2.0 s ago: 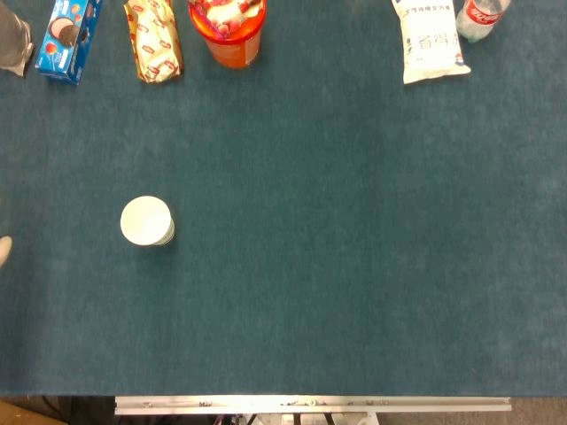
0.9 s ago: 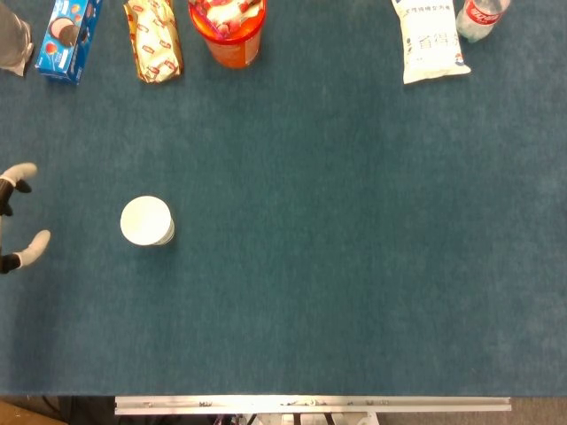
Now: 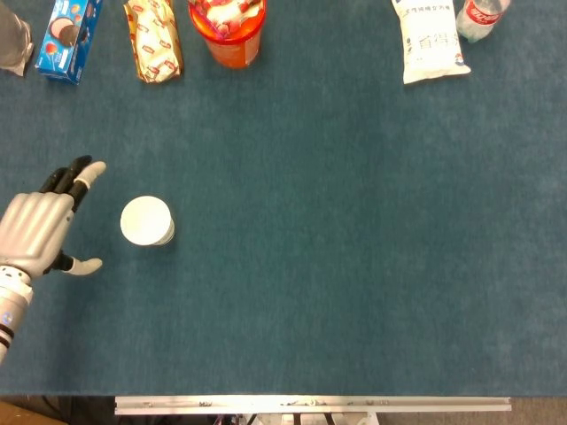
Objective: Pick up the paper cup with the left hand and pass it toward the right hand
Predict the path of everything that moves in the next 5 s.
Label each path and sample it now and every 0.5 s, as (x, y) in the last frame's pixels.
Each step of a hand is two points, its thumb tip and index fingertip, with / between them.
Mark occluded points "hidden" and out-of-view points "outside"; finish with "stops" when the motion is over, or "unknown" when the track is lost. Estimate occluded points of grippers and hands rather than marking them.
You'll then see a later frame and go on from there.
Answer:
white paper cup: (147, 221) (147, 221) (147, 221) (147, 221) (148, 222) (150, 225) (152, 228) (155, 229) (157, 226) (172, 216) (210, 206)
left robot hand: (100, 262)/(104, 165) (118, 266)/(134, 174) (134, 265)/(157, 176) (148, 262)/(174, 175) (158, 261)/(183, 182) (160, 259)/(179, 196) (163, 258)/(177, 206) (168, 257)/(178, 210) (171, 253)/(179, 206) (186, 243)/(194, 196) (221, 236)/(231, 187)
right robot hand: outside outside outside outside outside outside outside outside outside (517, 209)/(527, 132) (451, 214)/(456, 134)

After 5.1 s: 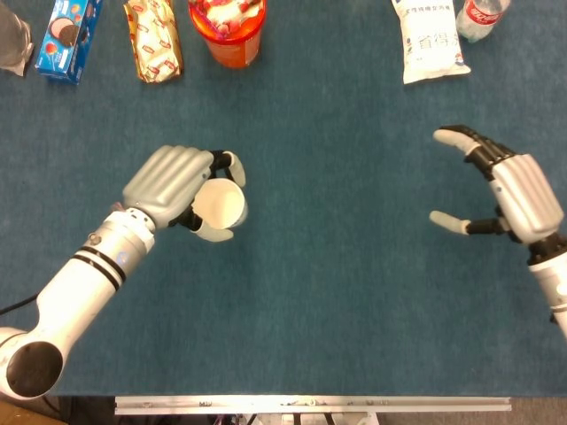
white paper cup: (221, 204) (248, 203) (274, 205) (286, 210) (296, 214) (307, 217) (315, 221) (318, 224) (320, 226) stops
left robot hand: (231, 235)/(242, 184) (260, 235)/(273, 183) (284, 238)/(299, 186) (296, 243)/(313, 192) (306, 247)/(323, 197) (316, 251)/(335, 201) (323, 255)/(343, 205) (326, 257)/(346, 207) (327, 259)/(348, 210) (327, 259)/(347, 211) (323, 262)/(351, 204)
right robot hand: (432, 215)/(436, 135) (392, 225)/(397, 143) (366, 233)/(372, 151) (347, 238)/(353, 156) (333, 242)/(338, 159) (324, 245)/(330, 160) (316, 251)/(323, 163) (311, 259)/(317, 166) (305, 262)/(315, 175) (305, 263)/(313, 191) (308, 261)/(314, 198)

